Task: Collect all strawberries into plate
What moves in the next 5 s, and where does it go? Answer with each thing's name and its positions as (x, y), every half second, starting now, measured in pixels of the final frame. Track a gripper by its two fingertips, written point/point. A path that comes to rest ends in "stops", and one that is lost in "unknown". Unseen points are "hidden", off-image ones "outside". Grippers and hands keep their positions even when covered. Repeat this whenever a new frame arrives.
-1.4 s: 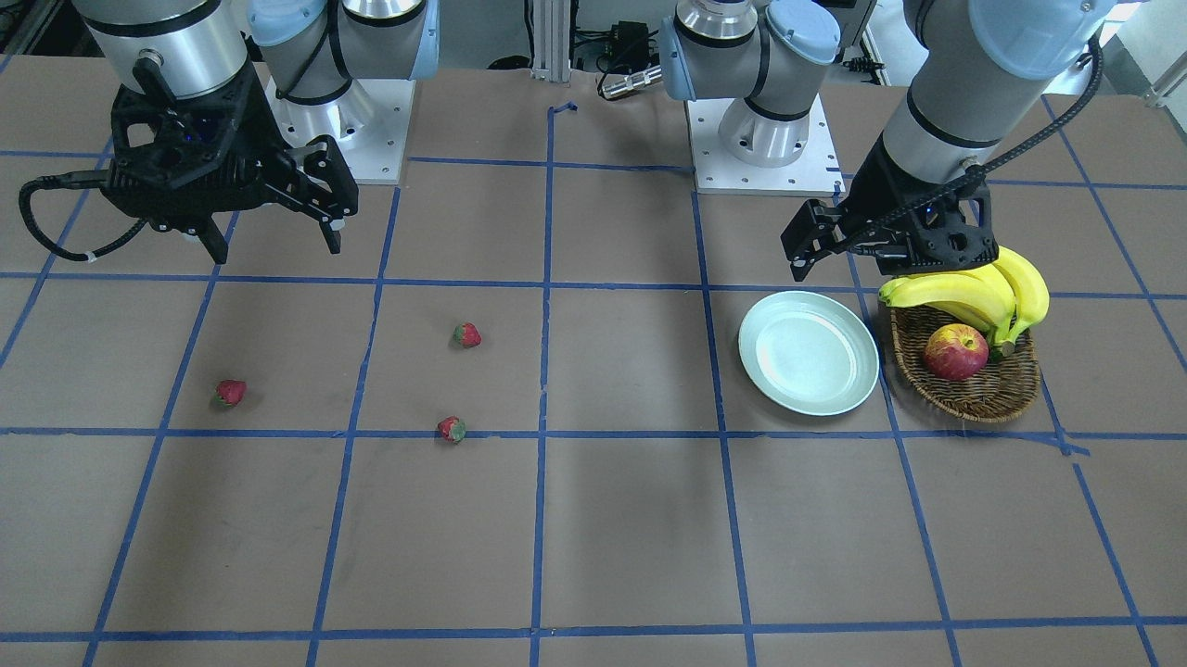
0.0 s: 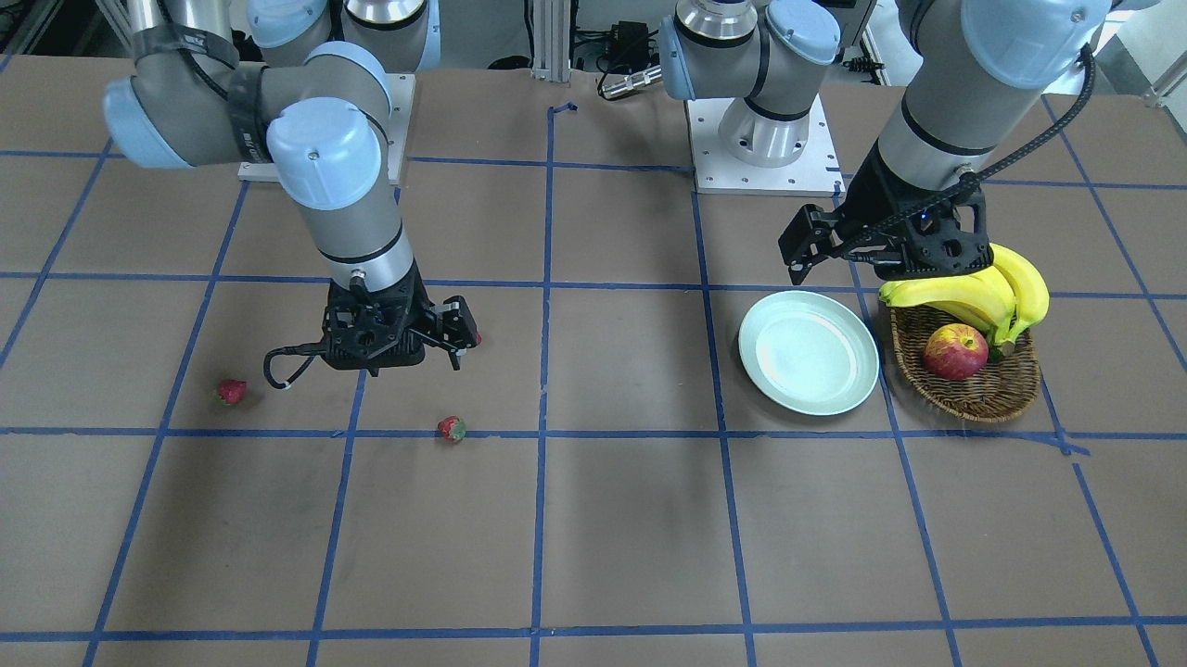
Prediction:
red strawberry: (467, 335) hidden hidden hidden hidden (502, 337) (561, 325) (597, 329) (599, 348) stops
robot's left gripper: (875, 272)/(797, 279) (877, 274)/(798, 281) (874, 268)/(795, 274) (884, 259)/(803, 266) (847, 250)/(765, 253) (847, 239)/(764, 241) (850, 236)/(766, 237) (850, 238)/(767, 238) (859, 235)/(776, 235) stops
robot's right gripper: (454, 367)/(380, 372) (494, 370)/(427, 375) (492, 346)/(430, 349) (492, 338)/(430, 341) (484, 337)/(448, 339) (515, 339)/(490, 339) (596, 318)/(571, 317) (607, 326)/(581, 324) (614, 330)/(552, 327) (536, 376)/(469, 369) (479, 411)/(415, 397)

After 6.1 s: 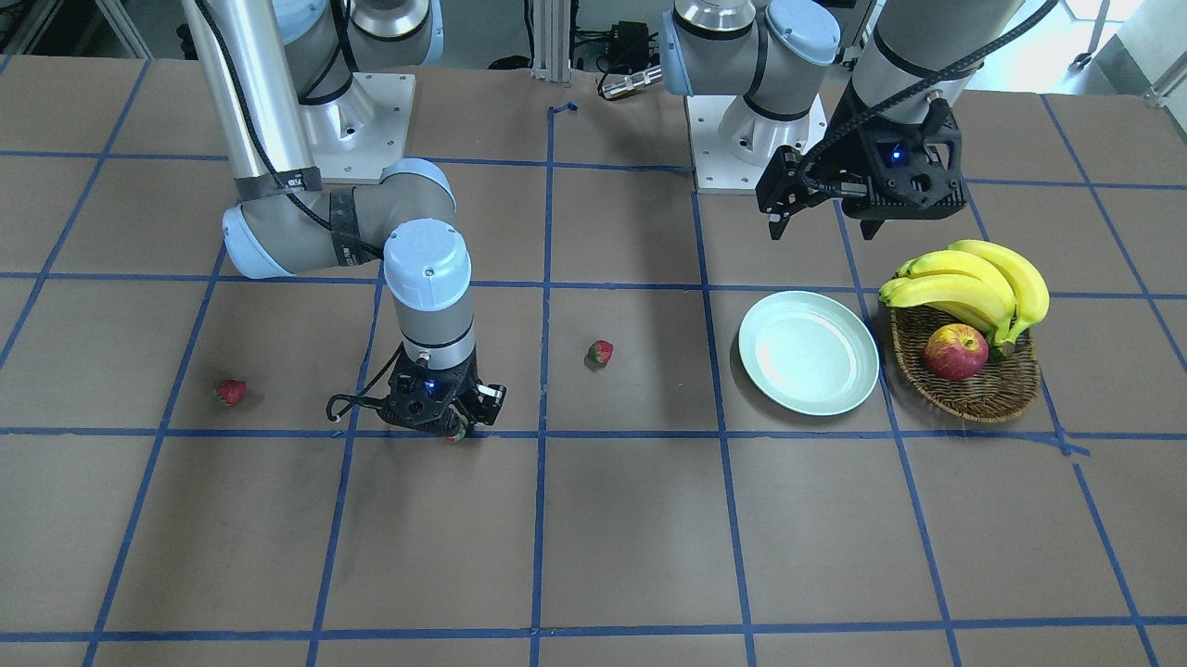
strawberry with green top: (451, 430) (476, 412) (501, 395) (519, 380) (537, 365) (553, 352) stops
red strawberry: (230, 393) (230, 393) (230, 393) (230, 393) (230, 393) (230, 393) (230, 393) hidden hidden (230, 393) (265, 399)
robot's right gripper: (471, 430)/(435, 422) (469, 429)/(441, 425) (515, 398)/(486, 395) (575, 352)/(552, 347) (583, 342)/(553, 333) (578, 364)/(514, 350) (430, 403)/(357, 397) (279, 419)/(208, 407) (240, 417)/(176, 402) (250, 399)/(195, 384) (240, 393)/(215, 387)

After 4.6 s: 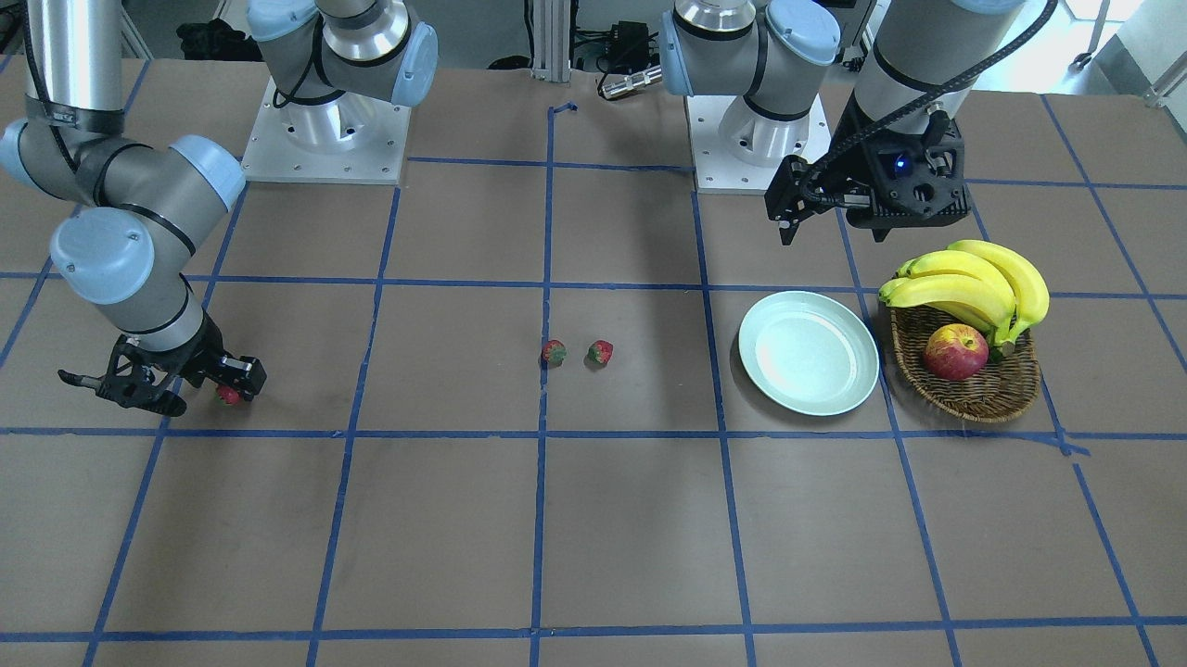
red strawberry: (230, 393) (271, 400) (312, 407) (386, 401) (503, 377) (620, 354) stops
robot's left gripper: (871, 236)/(788, 240) (870, 237)/(787, 240) (867, 238)/(785, 242) (866, 238)/(784, 241) (870, 236)/(788, 240) (877, 234)/(795, 239) (881, 243)/(801, 249) (880, 244)/(800, 251) (874, 252)/(795, 259) (798, 301)/(724, 299) (725, 325)/(656, 316)
robot's right gripper: (250, 397)/(199, 383) (238, 394)/(216, 388) (269, 401)/(246, 398) (414, 403)/(388, 406) (570, 369)/(546, 369) (644, 351)/(622, 352) (643, 350)/(614, 351) (647, 340)/(579, 345) (485, 310)/(404, 311) (386, 215)/(284, 213) (343, 206)/(239, 204)

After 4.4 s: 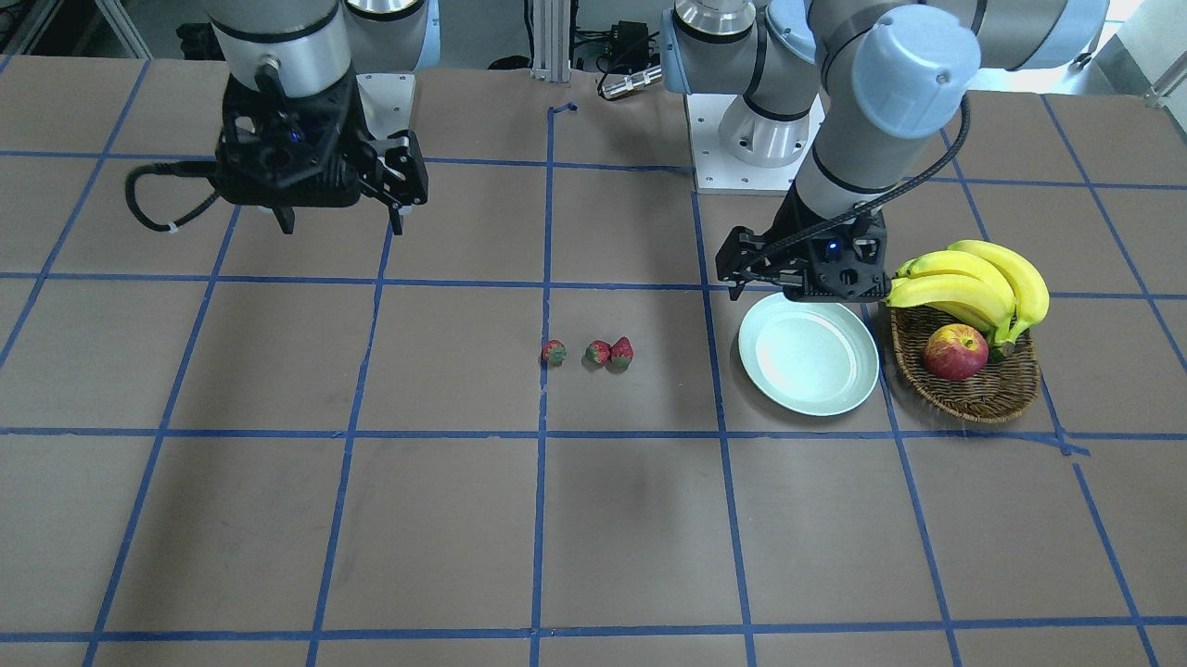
red strawberry: (621, 352) (621, 352) (621, 352) (621, 352) (621, 352) hidden hidden (621, 361) hidden (836, 354) hidden
robot's left gripper: (811, 293)/(736, 293) (733, 322)/(664, 314) (687, 343)/(623, 330) (661, 343)/(604, 329) (653, 345)/(602, 332) (647, 347)/(606, 335) (632, 348)/(618, 343) (657, 355)/(642, 351) (782, 365)/(768, 365) (839, 343)/(827, 344) (843, 338)/(822, 340)
robot's right gripper: (395, 228)/(296, 227) (350, 206)/(247, 203) (324, 203)/(220, 204) (331, 214)/(228, 220) (322, 225)/(217, 231) (324, 224)/(219, 230) stops

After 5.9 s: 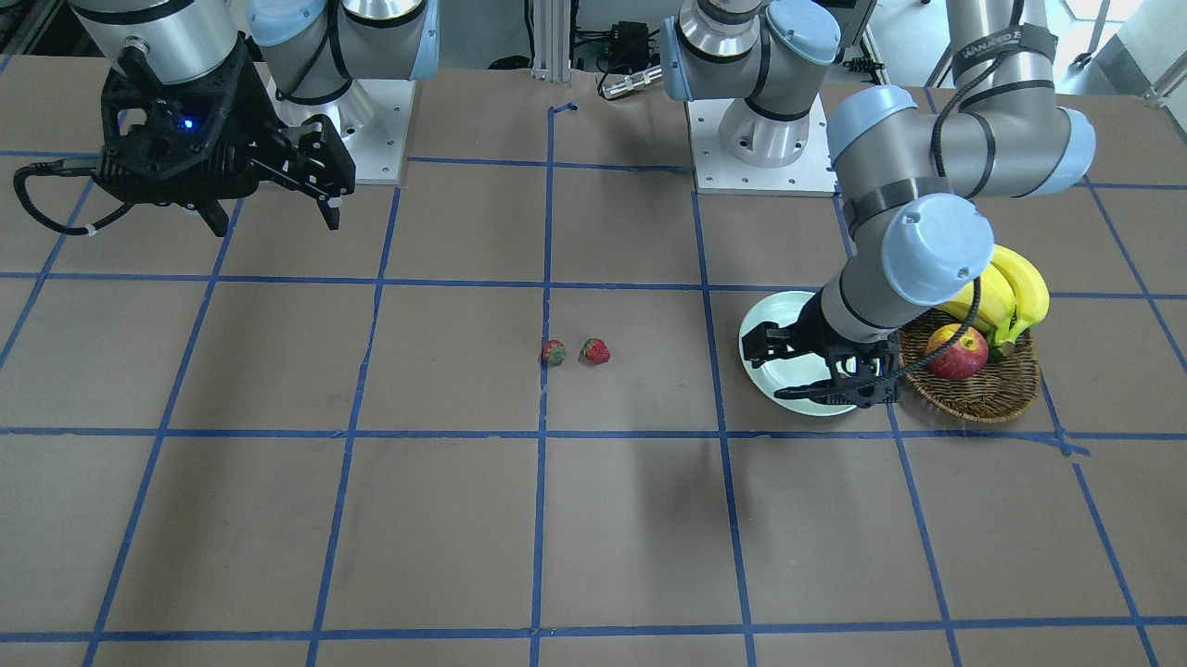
red strawberry: (595, 350) (595, 350) hidden hidden hidden (605, 356) (670, 352) (747, 347) (823, 343) hidden hidden
robot's left gripper: (821, 358)/(755, 361) (711, 351)/(647, 358) (652, 335)/(596, 359) (636, 331)/(587, 359) (615, 335)/(583, 353) (606, 344)/(590, 353) (672, 370)/(655, 379) (801, 354)/(782, 362) (828, 332)/(810, 338) (842, 326)/(797, 340) (819, 340)/(760, 353)

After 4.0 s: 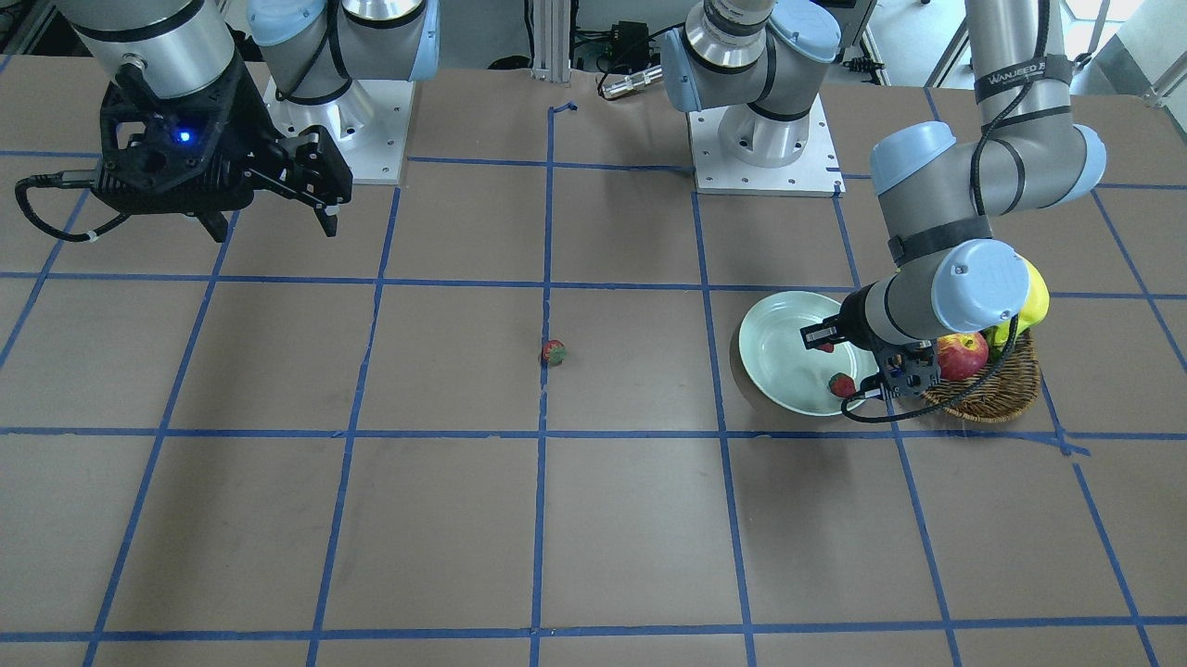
strawberry with green top: (553, 352) (553, 352) (553, 352) (553, 352) (553, 352) (553, 352) (553, 352) (570, 360) (594, 370) (671, 387) (738, 377)
robot's left gripper: (828, 332)/(810, 338) (842, 326)/(797, 340) (819, 340)/(760, 353) (690, 333)/(628, 346) (592, 332)/(536, 348) (569, 333)/(520, 347) (564, 336)/(528, 347) (561, 340)/(534, 348) (566, 349)/(549, 355) (668, 376)/(651, 383) (782, 367)/(766, 373)

